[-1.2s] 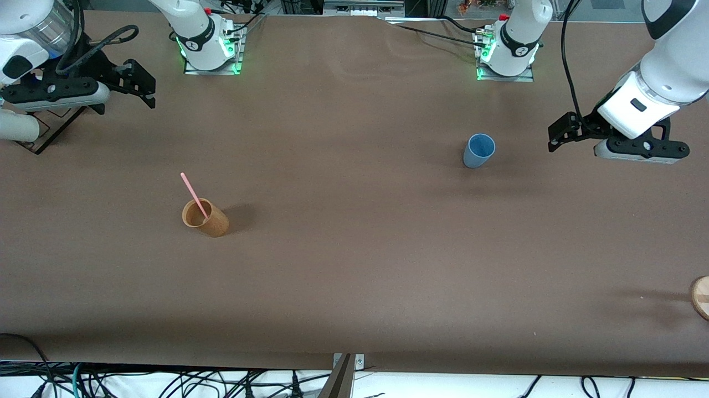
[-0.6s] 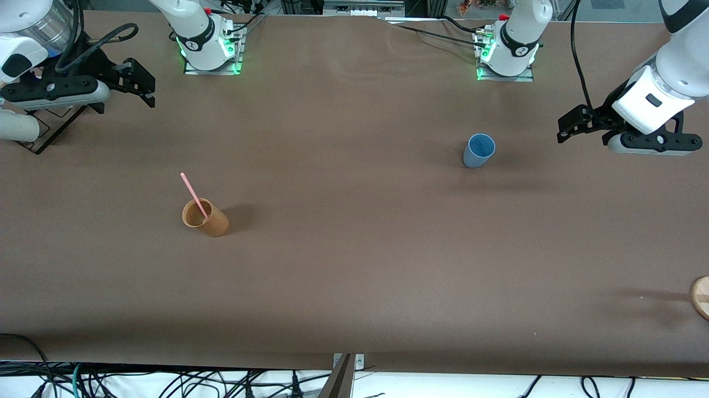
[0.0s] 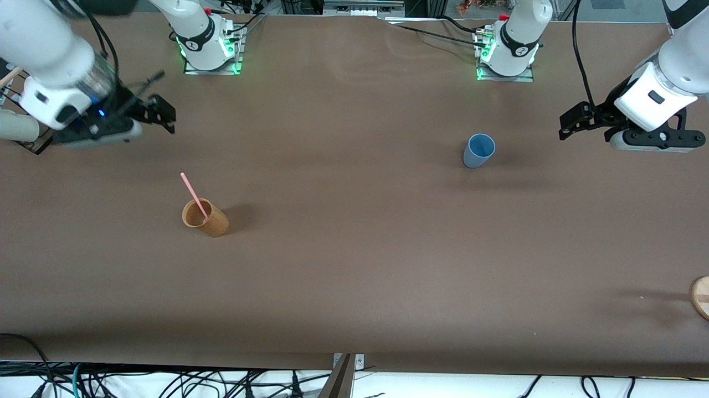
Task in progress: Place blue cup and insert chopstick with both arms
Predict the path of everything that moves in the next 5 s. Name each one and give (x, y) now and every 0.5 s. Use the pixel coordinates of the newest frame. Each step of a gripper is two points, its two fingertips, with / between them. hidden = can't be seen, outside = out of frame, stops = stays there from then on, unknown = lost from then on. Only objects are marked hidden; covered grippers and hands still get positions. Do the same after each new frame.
blue cup: (479, 150) (479, 150) (479, 150) (479, 150) (478, 152) (467, 159) (428, 170) (391, 183) (362, 192) stops
pink chopstick: (197, 200) (197, 200) (197, 200) (191, 198) (185, 182) (213, 147) (266, 142) (267, 144) (276, 145) (312, 144) (349, 143)
robot's left gripper: (561, 135)/(602, 137) (525, 132)/(562, 136) (493, 140)/(524, 151) (482, 144)/(509, 156) (485, 153)/(492, 157) (485, 162)/(487, 163) (433, 172)/(434, 173) (380, 186)/(381, 186) (371, 190)/(387, 195) (414, 168)/(451, 176) (505, 169)/(548, 169)
robot's right gripper: (130, 140)/(172, 133) (172, 190)/(205, 182) (186, 188)/(206, 183) (186, 186)/(189, 186) (159, 152)/(162, 151) (200, 112)/(203, 111) (259, 110)/(263, 110) (259, 111)/(262, 111) (259, 111)/(262, 111) (291, 108)/(295, 109) (353, 113)/(356, 114)

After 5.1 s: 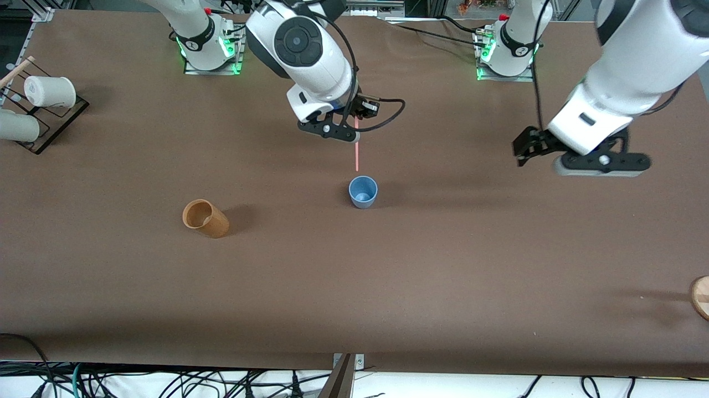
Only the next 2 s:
pink chopstick: (357, 143) (360, 154) (363, 162) (366, 172) (366, 172)
robot's left gripper: (520, 161)/(564, 163) (561, 145)/(604, 146) (557, 140)/(599, 143) stops
robot's right gripper: (358, 116)/(361, 117) (362, 127)/(365, 127) (365, 133)/(368, 133) (354, 145)/(370, 150) (301, 158)/(337, 165)

